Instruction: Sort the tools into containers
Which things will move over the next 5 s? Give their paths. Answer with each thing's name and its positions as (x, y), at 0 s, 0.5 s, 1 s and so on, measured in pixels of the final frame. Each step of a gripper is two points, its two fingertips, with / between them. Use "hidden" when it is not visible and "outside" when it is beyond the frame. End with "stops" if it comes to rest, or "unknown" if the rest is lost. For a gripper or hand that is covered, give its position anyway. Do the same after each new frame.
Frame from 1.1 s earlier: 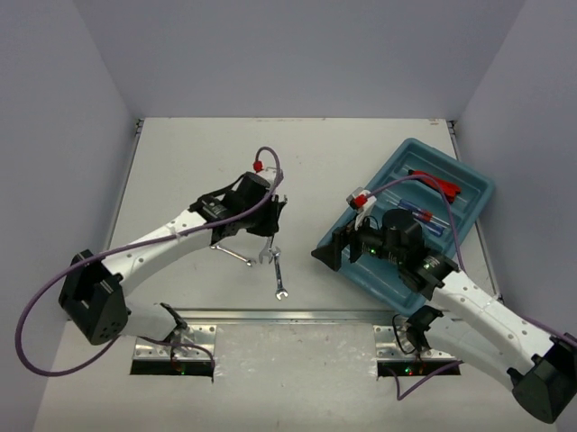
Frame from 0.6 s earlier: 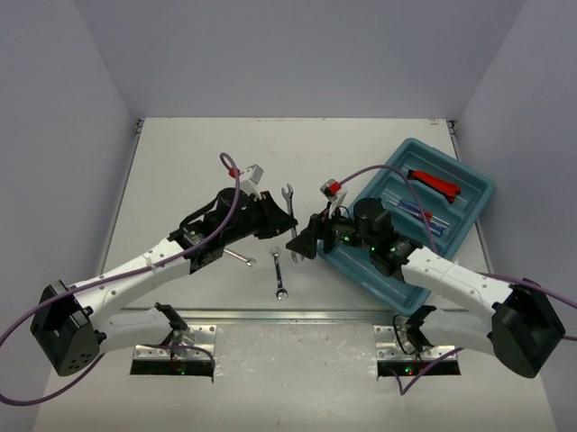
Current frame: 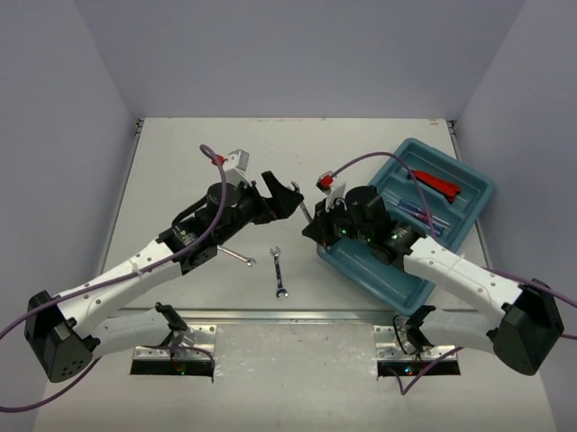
large silver wrench: (309, 217) hidden hidden (371, 274) stops
small silver wrench: (233, 254) (233, 254) (233, 254) (233, 254) (233, 254) (232, 254) (233, 250) (243, 242) (280, 243) (335, 245) (378, 275)
robot's left gripper: (273, 198)/(299, 195) (224, 202)/(255, 192) (221, 234)/(252, 225) (216, 254)/(244, 239) (221, 261)/(240, 247) (224, 258)/(233, 250) (229, 253)/(229, 252) (241, 235)/(242, 234) (265, 240)/(266, 239) (240, 227)/(268, 216) (260, 260)/(290, 255)
robot's right gripper: (304, 231)/(304, 231) (382, 248)/(382, 248) (385, 268)/(388, 264) (366, 239)/(395, 219) (336, 235)/(362, 217) (331, 232)/(356, 214) (324, 232)/(346, 216) (277, 261)/(292, 250) (262, 252)/(262, 252) (341, 242)/(341, 242) (380, 268)/(395, 251)

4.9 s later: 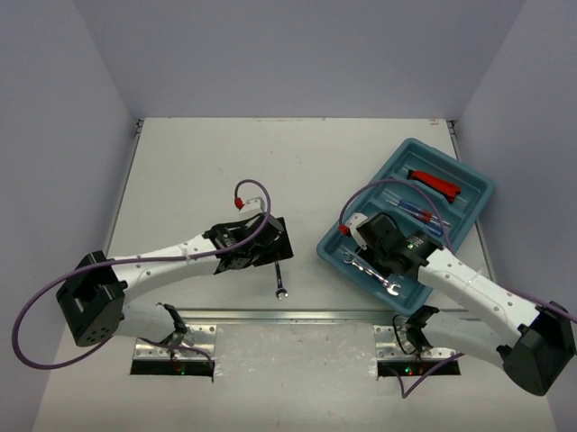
small silver wrench: (376, 273) (384, 282) (384, 283) (384, 283) (384, 283) (384, 283) hidden (384, 283) stops
medium silver wrench: (279, 273) (279, 273) (279, 272) (282, 269) (281, 268) (265, 270) (273, 247) (293, 247) (340, 237) (375, 276) (380, 282)
robot's left gripper: (259, 257)/(289, 251) (266, 272)/(288, 269) (278, 270)/(281, 270) (280, 266)/(283, 266) (282, 266)/(282, 266) (262, 266)/(263, 266) (271, 242)/(272, 242) (266, 243)/(291, 235) (225, 221)/(259, 216) (198, 223)/(235, 220) (158, 217)/(193, 202)
robot's right gripper: (383, 263)/(389, 257) (367, 249)/(391, 228) (351, 248)/(378, 228) (330, 253)/(352, 231) (330, 253)/(353, 230) (316, 265)/(333, 243) (282, 275)/(293, 261) (277, 258)/(277, 258) (353, 244)/(353, 244) (379, 264)/(389, 248) (392, 222)/(430, 212)

